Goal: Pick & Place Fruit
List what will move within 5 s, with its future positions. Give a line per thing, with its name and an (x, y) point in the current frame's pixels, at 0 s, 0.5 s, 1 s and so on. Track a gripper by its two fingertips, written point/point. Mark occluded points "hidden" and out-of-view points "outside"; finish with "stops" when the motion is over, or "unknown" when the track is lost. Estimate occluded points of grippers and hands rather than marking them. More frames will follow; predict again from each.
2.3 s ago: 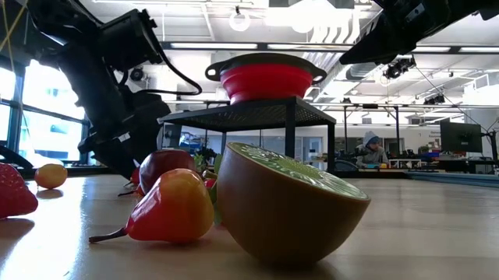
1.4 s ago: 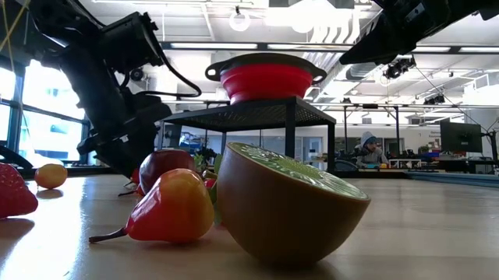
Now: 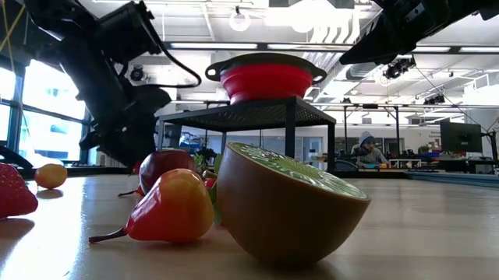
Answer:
small red pear: (142, 167) (169, 97) hidden hidden hidden hidden hidden hidden hidden hidden hidden
robot's left gripper: (146, 174)/(156, 171) (171, 118)/(179, 107) outside outside (247, 3)/outside (264, 58)/(269, 49) (265, 65)/(270, 57) (263, 68)/(272, 54) (262, 63)/(269, 52) (239, 34)/(239, 32) (170, 55)/(170, 54)

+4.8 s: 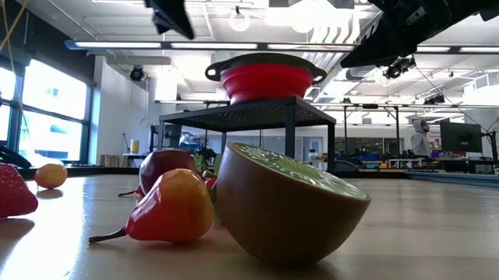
robot's left gripper: (191, 40)/(191, 39) (168, 76)/(167, 75) (117, 111)/(117, 110) (73, 122)/(72, 121) (70, 130)/(55, 127) (60, 131)/(27, 120) (68, 149)/(38, 141) (64, 166)/(33, 160) (69, 166)/(40, 162) (68, 174)/(41, 171) (65, 180)/(38, 177)
robot's right gripper: (341, 64)/(341, 64) (341, 64)/(341, 64) (341, 64)/(341, 64) (341, 64)/(341, 64) (337, 65)/(337, 65) (333, 57)/(333, 57) (332, 55)/(332, 55) stops

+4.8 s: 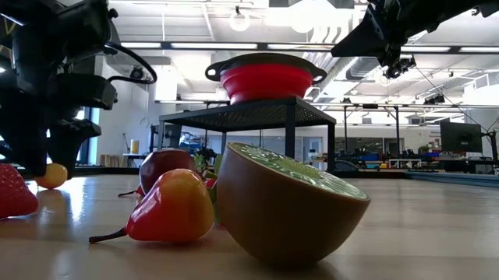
small yellow-red pear: (51, 176) (52, 176) (51, 176) (51, 176) (54, 171) (57, 166) (72, 150) (138, 80) (199, 5) (215, 9) (245, 37)
robot's left gripper: (65, 180)/(38, 176) (68, 179)/(42, 177) (61, 186)/(33, 184) (60, 188)/(33, 186) (57, 188)/(34, 186) (54, 188)/(36, 186) (74, 166)/(57, 160) (153, 90)/(146, 79) (208, 5)/outside (222, 23)/(226, 11) (251, 40)/(257, 31)

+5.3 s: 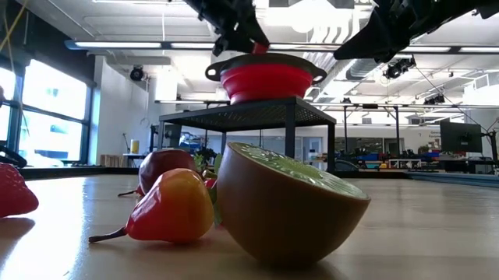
robot's left gripper: (261, 57)/(267, 50) (259, 86)/(265, 82) (260, 88)/(267, 84) (259, 89)/(267, 84) (262, 79)/(273, 71) (268, 71)/(271, 69) (266, 65)/(266, 64) (221, 35)/(221, 34) outside (152, 12)/(151, 11) (131, 25)/(130, 25)
robot's right gripper: (334, 56)/(334, 56) (335, 58)/(335, 58) (335, 58)/(335, 58) (335, 58)/(335, 58) (335, 58)/(335, 58) (335, 58)/(335, 58) (337, 59)/(337, 59) (337, 58)/(337, 58) (335, 55)/(335, 55) (326, 30)/(326, 30) (290, 31)/(290, 31)

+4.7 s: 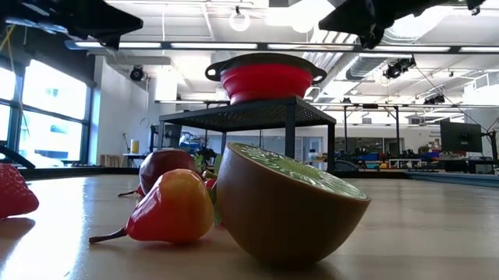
robot's left gripper: (142, 23)/(141, 22) (129, 28)/(128, 27) (128, 32)/(128, 31) (128, 36)/(127, 35) (126, 41)/(126, 41) stops
robot's right gripper: (318, 23)/(318, 23) (272, 35)/(272, 35) (267, 89)/(267, 89) (266, 125)/(264, 127) (261, 128)/(259, 130) (263, 156)/(262, 153) (257, 145)/(259, 143) (271, 128)/(276, 128) (263, 156)/(269, 152) (263, 162)/(269, 157) (260, 157)/(262, 156)

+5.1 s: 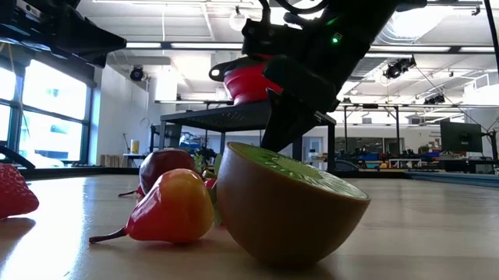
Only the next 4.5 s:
small red-orange pear: hidden (254, 133) (249, 49) hidden hidden hidden hidden hidden hidden hidden
robot's right gripper: (260, 157)/(262, 156) (259, 133)/(259, 133) (258, 25)/(258, 25) outside outside outside (265, 53)/(265, 53) (264, 83)/(264, 83) (257, 76)/(261, 79) (261, 20)/(266, 25)

